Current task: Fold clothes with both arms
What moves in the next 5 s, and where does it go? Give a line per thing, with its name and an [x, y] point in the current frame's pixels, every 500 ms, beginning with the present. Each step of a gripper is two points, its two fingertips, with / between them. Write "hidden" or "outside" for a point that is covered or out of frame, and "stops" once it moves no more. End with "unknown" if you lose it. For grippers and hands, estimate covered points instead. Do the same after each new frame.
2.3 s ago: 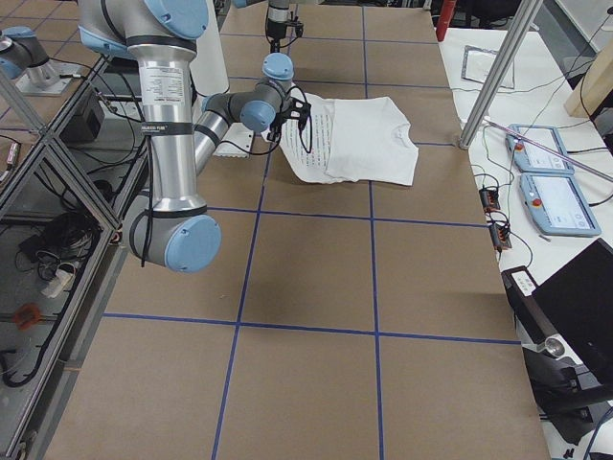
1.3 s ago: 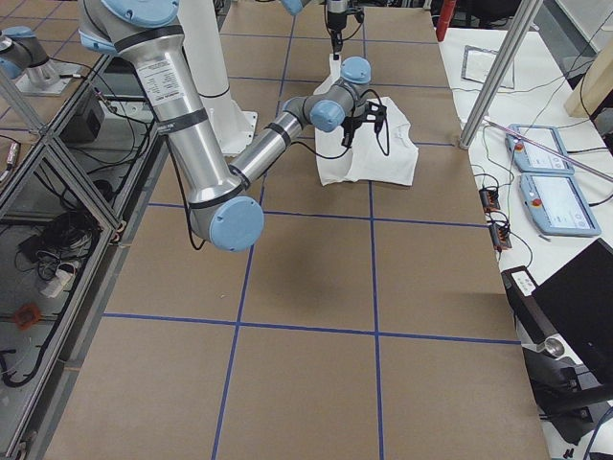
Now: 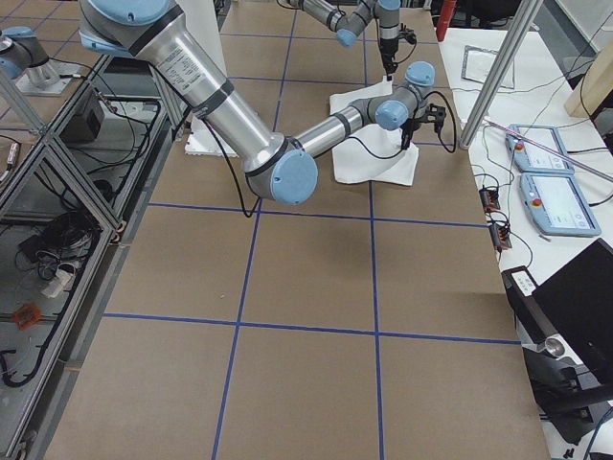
white T-shirt: [373, 137] [374, 137] [375, 138] [375, 138] [375, 138] [375, 138] [375, 138] [375, 138] [375, 138] [364, 151] [339, 165]
robot's right gripper: [403, 149]/[403, 149] [407, 159]/[407, 159] [407, 157]/[407, 158] [402, 155]/[402, 158] [397, 148]/[398, 165] [359, 153]/[359, 172] [342, 163]/[341, 181] [341, 169]/[340, 183] [340, 175]/[340, 177] [331, 182]/[331, 183] [287, 188]/[287, 189]

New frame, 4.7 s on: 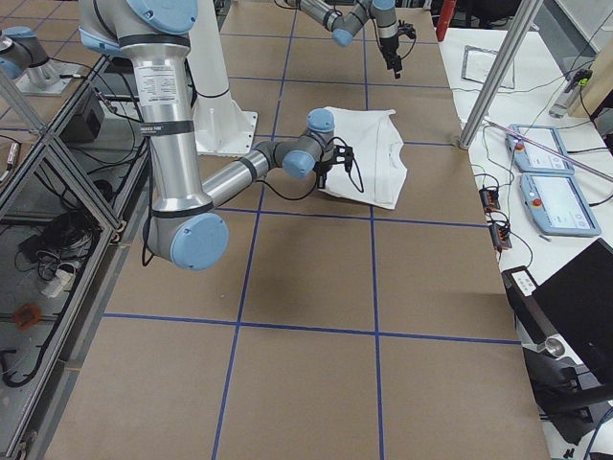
white T-shirt: [360, 156] [330, 169] [318, 172] [308, 175] [297, 177] [295, 177] [297, 175] [301, 172] [307, 168] [338, 151] [348, 150]
robot's left gripper: [389, 70]/[396, 79] [386, 73]/[392, 81] [380, 75]/[385, 83] [359, 92]/[363, 100] [323, 112]/[328, 120] [303, 122]/[309, 130] [308, 124]/[314, 131] [316, 127]/[317, 128] [341, 116]/[342, 116] [382, 112]/[382, 113] [404, 117]/[404, 117]
robot's right gripper: [322, 187]/[322, 187] [270, 185]/[270, 186] [230, 173]/[230, 175] [265, 152]/[263, 168] [316, 145]/[313, 168] [323, 144]/[321, 167] [323, 144]/[321, 167] [324, 146]/[322, 169] [326, 147]/[324, 170] [331, 153]/[329, 175] [335, 158]/[332, 180]

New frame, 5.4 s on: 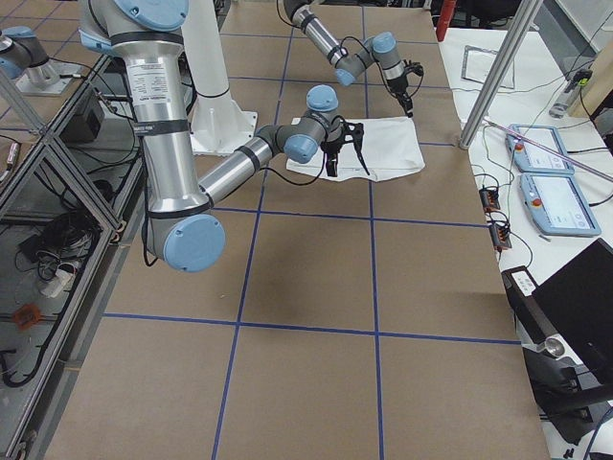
white T-shirt: [355, 149] [355, 149] [355, 149] [355, 149] [355, 149] [356, 151] [356, 153] [357, 155] [357, 155] [359, 163] [360, 166]
robot's left gripper: [408, 115]/[410, 117] [406, 101]/[413, 107] [381, 83]/[386, 89] [363, 82]/[367, 88] [361, 83]/[365, 90] [359, 86]/[363, 93] [358, 87]/[361, 94] [357, 89]/[360, 95] [354, 92]/[358, 98] stops
robot's right gripper: [337, 154]/[335, 176] [344, 145]/[343, 165] [343, 143]/[345, 159] [336, 152]/[338, 165] [336, 158]/[339, 170] [336, 161]/[340, 172] [339, 165]/[342, 177] [342, 171]/[346, 183] [347, 179]/[352, 190] [355, 197]/[363, 208] [358, 188]/[367, 201]

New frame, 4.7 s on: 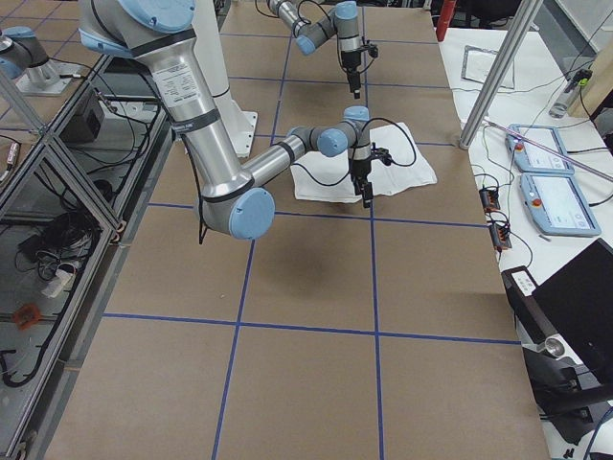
robot's left gripper: [353, 93]/[357, 99] [353, 93]/[357, 99] [353, 93]/[357, 99] [353, 93]/[357, 99] [351, 95]/[354, 101] [335, 101]/[339, 107] [296, 117]/[303, 124] [292, 131]/[300, 140] [288, 140]/[295, 148] [286, 145]/[291, 151] [289, 149]/[290, 151]
robot's right gripper: [358, 196]/[366, 208] [357, 186]/[366, 199] [347, 185]/[356, 198] [338, 194]/[346, 207] [327, 207]/[334, 220] [321, 193]/[329, 208] [320, 171]/[326, 188] [320, 158]/[325, 176] stops

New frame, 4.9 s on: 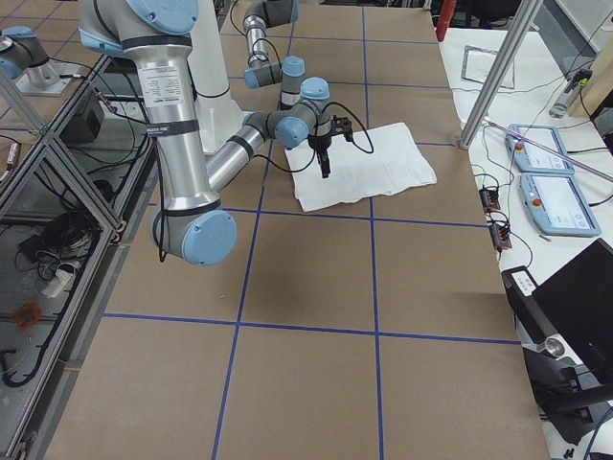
robot's left gripper: [288, 149]/[289, 151] [291, 148]/[293, 151] [291, 147]/[294, 151] [291, 147]/[293, 150] [293, 142]/[294, 142] [294, 130]/[294, 130] stops
robot's right gripper: [320, 159]/[325, 177] [320, 160]/[326, 178] [321, 160]/[326, 178] [321, 160]/[326, 178] [319, 158]/[322, 176] [304, 147]/[302, 166] [299, 150]/[290, 165] [301, 161]/[289, 175] [297, 168]/[285, 181] [294, 171]/[282, 184] [293, 172]/[283, 183]

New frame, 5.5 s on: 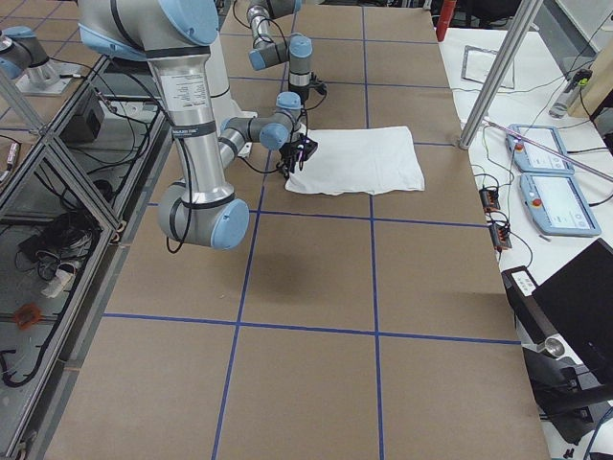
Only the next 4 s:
white T-shirt: [352, 161] [352, 161] [341, 156] [328, 150] [319, 147] [320, 147] [330, 147] [337, 147] [341, 147]
robot's left gripper: [297, 129]/[298, 129] [297, 129]/[297, 129] [295, 124]/[295, 124] [279, 107]/[279, 107] [265, 96]/[266, 96] [281, 92]/[281, 93] [316, 92]/[316, 93] [337, 96]/[338, 96] [352, 100]/[352, 100]
robot's right gripper: [291, 173]/[286, 179] [292, 172]/[291, 173] [292, 161]/[291, 163] [277, 141]/[276, 142] [263, 129]/[262, 130] [276, 127]/[275, 129] [308, 128]/[306, 129] [333, 133]/[332, 134] [350, 137]/[349, 138]

